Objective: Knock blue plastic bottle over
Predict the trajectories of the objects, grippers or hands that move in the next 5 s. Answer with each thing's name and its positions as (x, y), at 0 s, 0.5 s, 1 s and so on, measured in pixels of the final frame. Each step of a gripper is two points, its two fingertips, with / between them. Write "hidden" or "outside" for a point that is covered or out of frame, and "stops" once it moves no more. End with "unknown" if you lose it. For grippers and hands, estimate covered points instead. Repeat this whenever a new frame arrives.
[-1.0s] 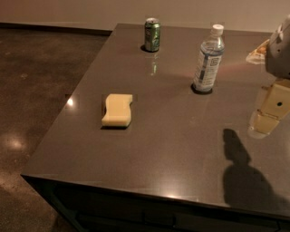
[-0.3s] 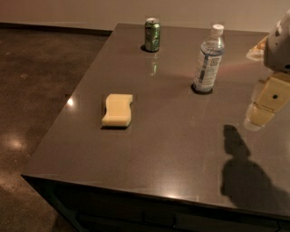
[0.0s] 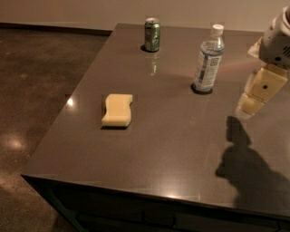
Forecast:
clear plastic bottle with blue label: (209, 61) (209, 61) (209, 61) (209, 61) (209, 61) (209, 61) (209, 61) (210, 59) (213, 53) (222, 52) (223, 61)
robot gripper: (241, 115)/(249, 52) (232, 100)/(251, 49) (225, 87)/(251, 48) (218, 77)/(244, 48) (212, 71)/(237, 47) (205, 66)/(229, 46) (198, 62)/(221, 45) (202, 57)/(214, 48) (206, 51)/(217, 43) (212, 53)/(221, 43) (214, 64)/(221, 52)

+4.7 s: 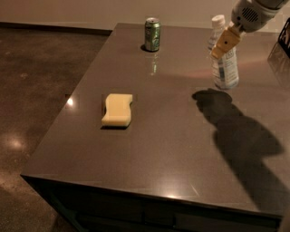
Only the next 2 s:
clear plastic bottle with blue label: (223, 55) (223, 65) (222, 71) (218, 76) (210, 85)
robot gripper: (213, 57)/(222, 46) (214, 68)/(220, 55) (213, 74)/(219, 61) (213, 83)/(216, 63) (214, 98)/(208, 61)

